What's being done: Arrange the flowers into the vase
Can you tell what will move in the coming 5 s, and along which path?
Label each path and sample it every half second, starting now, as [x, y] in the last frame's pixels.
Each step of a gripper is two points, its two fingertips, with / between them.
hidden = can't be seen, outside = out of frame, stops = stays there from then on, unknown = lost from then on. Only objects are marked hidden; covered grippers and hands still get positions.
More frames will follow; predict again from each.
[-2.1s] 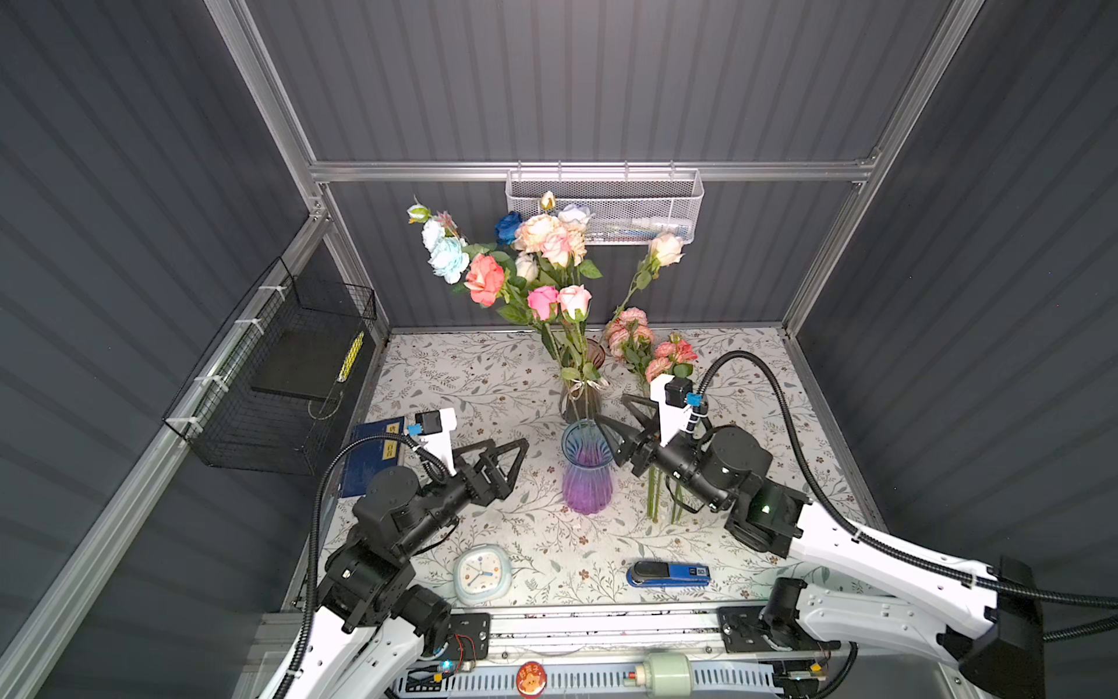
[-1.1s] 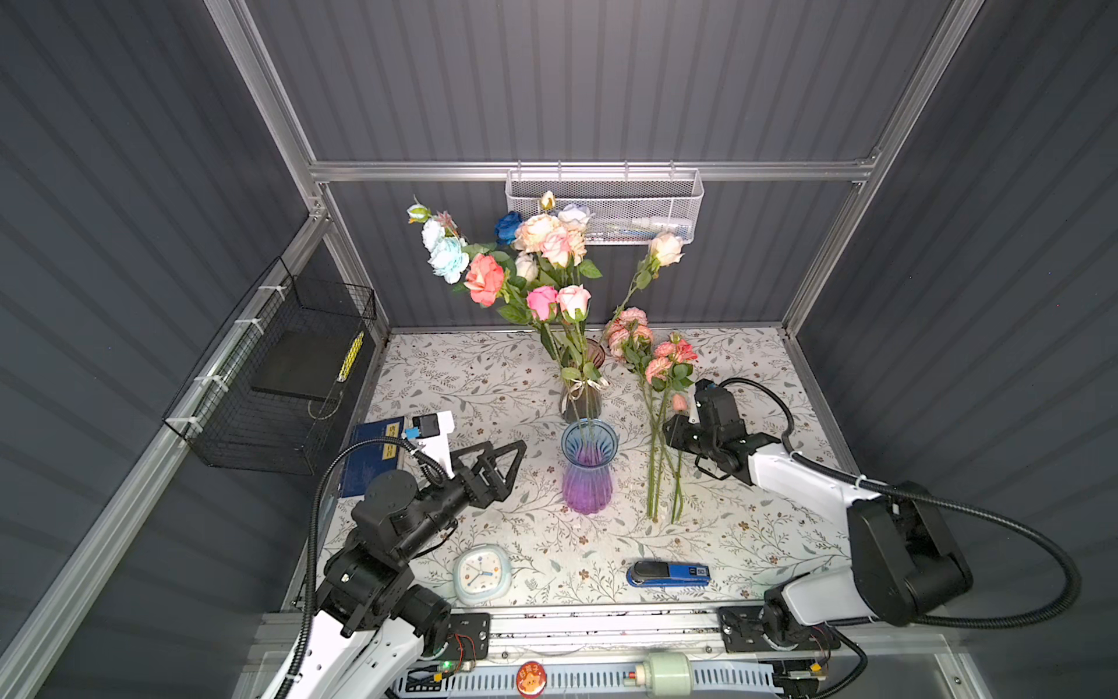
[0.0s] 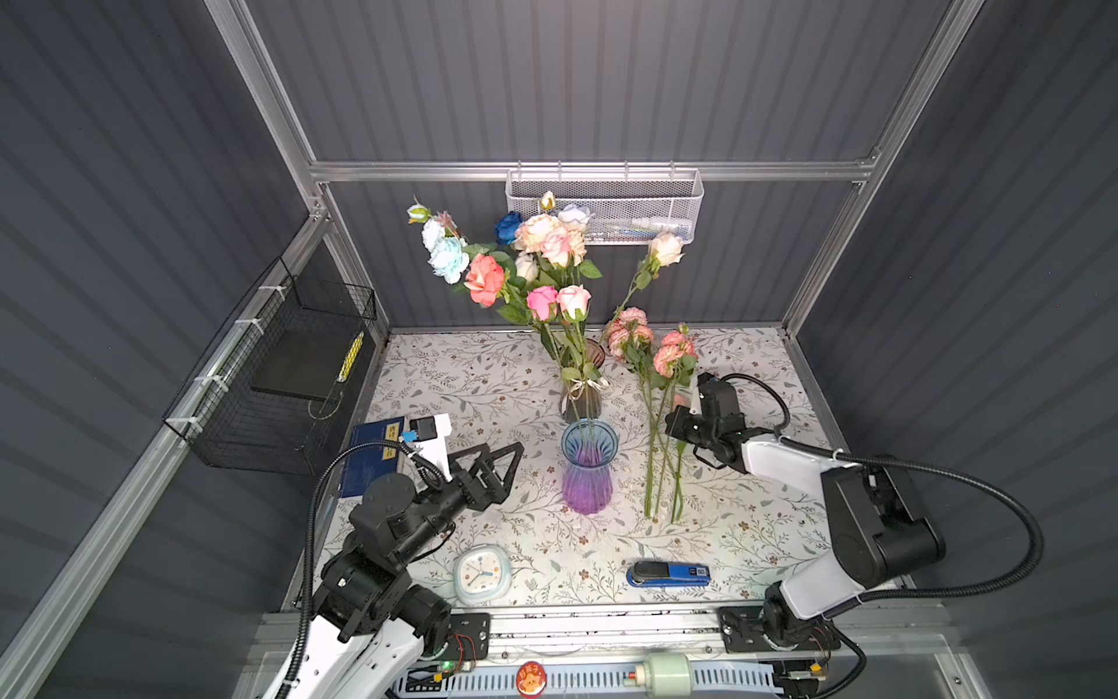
peach flower spray: [667, 409] [721, 358] [658, 352] [562, 369] [547, 362] [548, 322] [549, 307] [570, 366] [580, 374] stops
left gripper: [486, 446]/[521, 446] [487, 440]/[524, 440] [535, 422]/[559, 438] [548, 400]/[575, 426] [557, 398]/[562, 404] [564, 365]/[568, 370] [565, 340]/[568, 345] [550, 372]/[565, 382] [504, 388]/[540, 406] [489, 421]/[526, 433] [486, 435]/[521, 446]
right gripper: [667, 419]/[671, 416] [706, 395]/[709, 390] [657, 412]/[661, 407] [582, 437]/[585, 432] [564, 437]/[568, 432] [582, 449]/[596, 425] [636, 443]/[653, 419] [643, 446]/[663, 422] [642, 446]/[662, 426] [657, 446]/[669, 428] [655, 416]/[667, 400]

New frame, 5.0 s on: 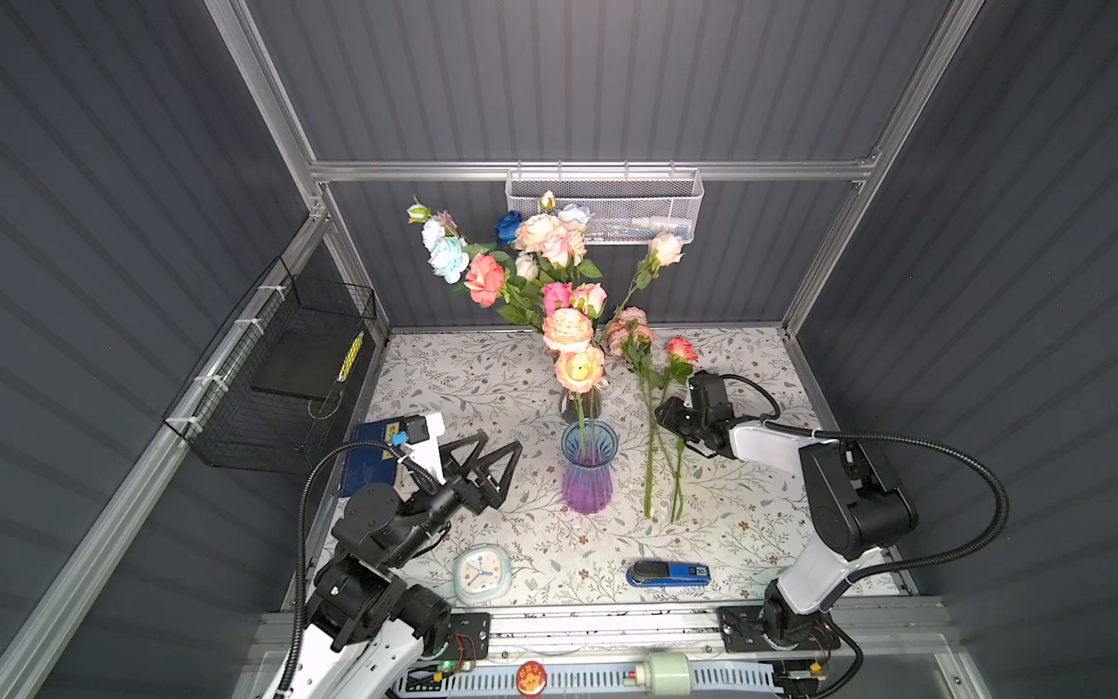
coral pink rose: [666, 407] [666, 407] [671, 405] [707, 356] [710, 313] [658, 259] [642, 306] [638, 375] [655, 384] stops
right gripper: [655, 416]/[667, 400] [653, 409]/[664, 395] [659, 411]/[662, 405] [686, 382]/[690, 376] [681, 365]/[686, 359] [626, 327]/[631, 322] [610, 352]/[622, 345] [608, 394]/[630, 384] [617, 424]/[639, 409] [644, 466]/[662, 446] [645, 481]/[662, 469]

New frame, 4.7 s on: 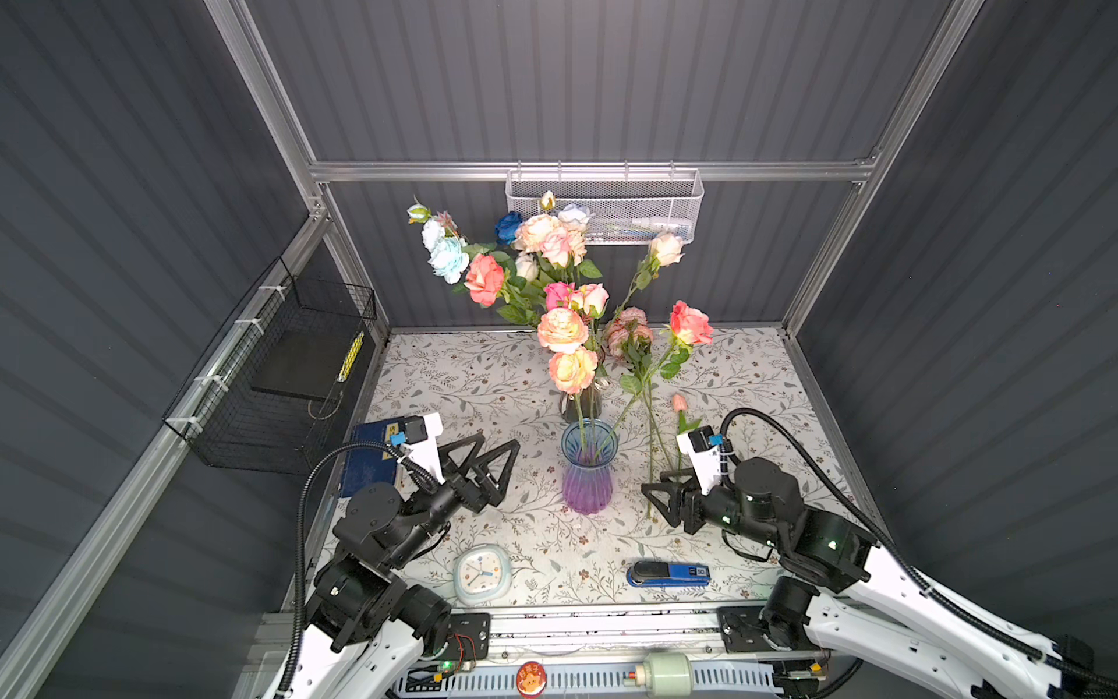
salmon pink peony spray: [643, 395] [643, 395] [643, 395] [641, 394] [648, 384] [663, 365] [732, 337] [765, 255] [614, 291] [508, 309] [483, 291]
pale pink peony spray: [645, 398] [645, 398] [645, 398] [645, 398] [653, 397] [671, 395] [680, 396] stops
pink tulip: [680, 453] [680, 453] [680, 453] [678, 453] [686, 452] [704, 450] [712, 452] [713, 453] [713, 453] hidden hidden
left gripper: [482, 437]/[519, 442] [482, 439]/[519, 445] [477, 444]/[514, 450] [476, 445]/[512, 452] [475, 446]/[511, 453] [474, 446]/[510, 453] [471, 441]/[508, 449] [491, 420]/[524, 439] [532, 393]/[555, 425] [552, 381]/[566, 411] [555, 388]/[561, 399]
right gripper: [641, 488]/[662, 474] [648, 474]/[662, 465] [643, 446]/[656, 432] [641, 444]/[648, 433] [651, 436]/[655, 431] [664, 424]/[669, 419] [708, 414]/[713, 410] [729, 404]/[734, 398] [644, 432]/[648, 426] [576, 447]/[580, 442] [563, 453]/[575, 434]

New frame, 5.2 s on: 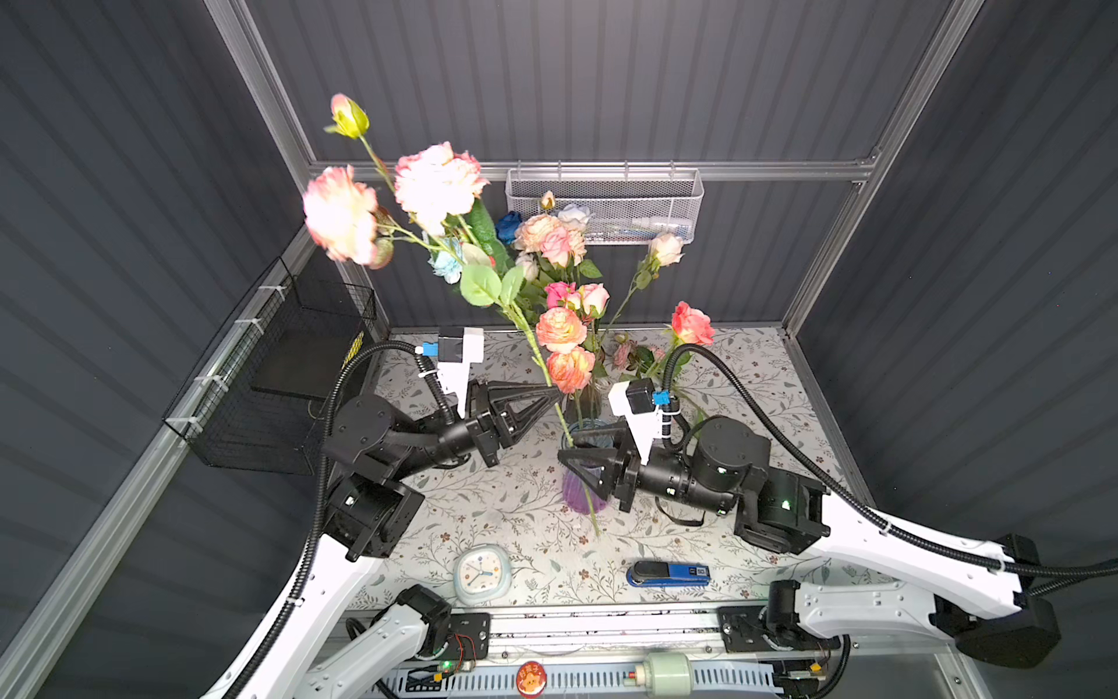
salmon pink peony spray: [475, 285] [456, 248] [512, 262] [505, 341] [498, 353] [503, 355] stops
left gripper: [556, 390]/[559, 395] [545, 356]/[548, 362] [570, 349]/[571, 355] [548, 375]/[573, 386] [544, 392]/[568, 396] [539, 408]/[555, 415] [499, 426]/[534, 439] [484, 439]/[524, 452] [485, 449]/[523, 458] stops
right gripper: [559, 454]/[573, 432] [653, 447]/[671, 418] [673, 444]/[692, 418] [663, 446]/[686, 418] [657, 448]/[681, 421] [655, 449]/[678, 421] [650, 467]/[678, 448] [664, 466]/[685, 454] [681, 440]/[694, 425] [677, 401]/[689, 387] [676, 396]/[684, 388]

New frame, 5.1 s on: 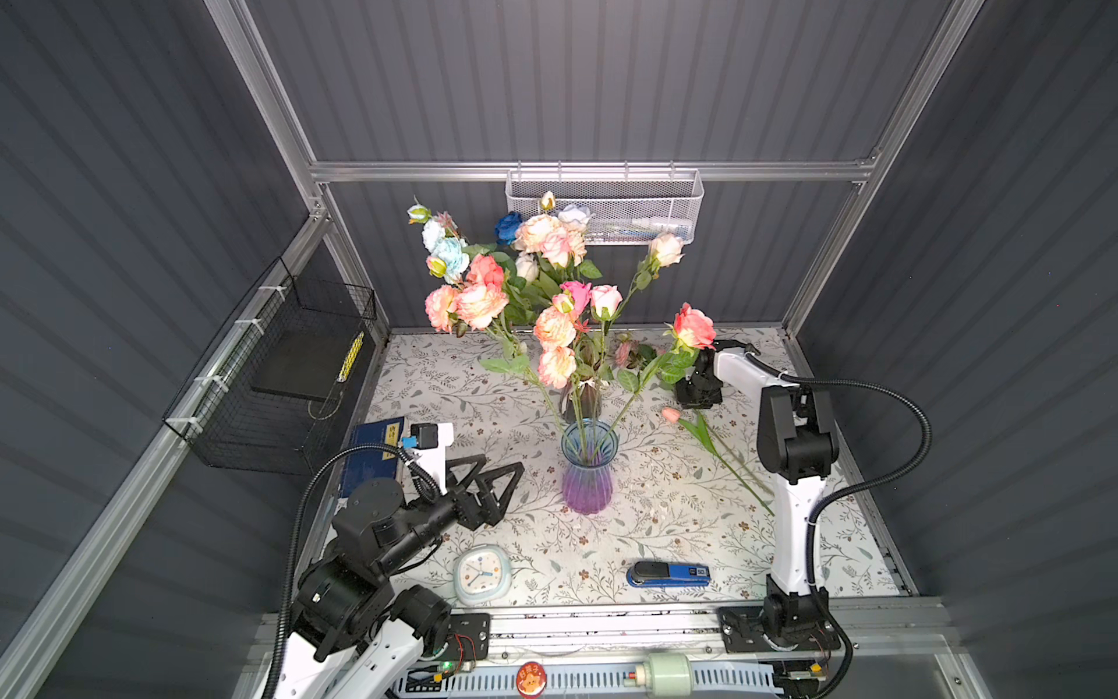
pale pink peony spray: [681, 400] [692, 400] [724, 381] [757, 362] [805, 341] [729, 264] [636, 215] [578, 305] [592, 348] [569, 333] [561, 332]
pink tulip: [713, 453] [690, 460] stops
right gripper: [676, 397]/[683, 390] [683, 397]/[688, 391] [708, 397]/[713, 391] [732, 397]/[738, 391] [758, 397]/[763, 393] [685, 348]/[690, 343] [605, 307]/[611, 301] [575, 365]/[583, 359] [580, 396]/[599, 383] [603, 424]/[629, 405] [639, 482]/[660, 461]

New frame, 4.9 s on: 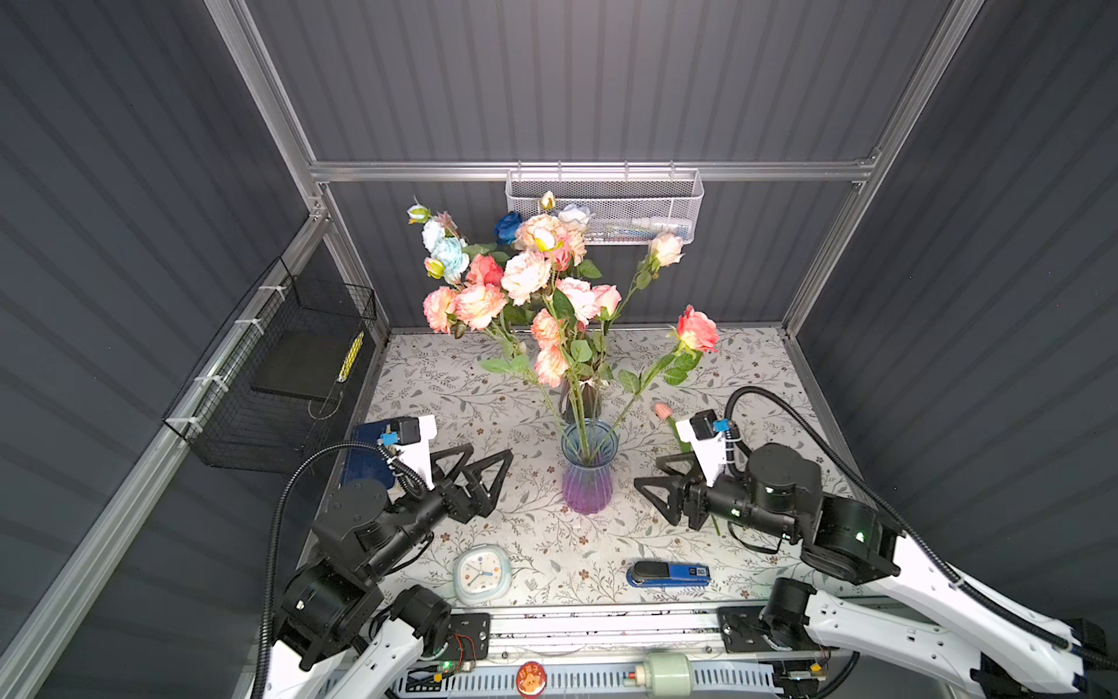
pink tulip: [690, 460] [690, 460] [690, 460] [688, 460] [690, 451] [707, 425] [737, 400] [777, 374] [667, 371] [608, 377] [603, 384]
left gripper: [472, 446]/[512, 453] [472, 449]/[510, 456] [467, 456]/[506, 462] [461, 461]/[499, 468] stops
right gripper: [634, 482]/[657, 460] [659, 479]/[672, 464] [673, 456]/[683, 438] [677, 453]/[684, 442] [682, 450]/[687, 445] [698, 439]/[704, 434] [720, 423]/[726, 418] [748, 404]/[753, 398] [648, 406]/[652, 401] [597, 390]/[603, 384] [592, 400]/[599, 395]

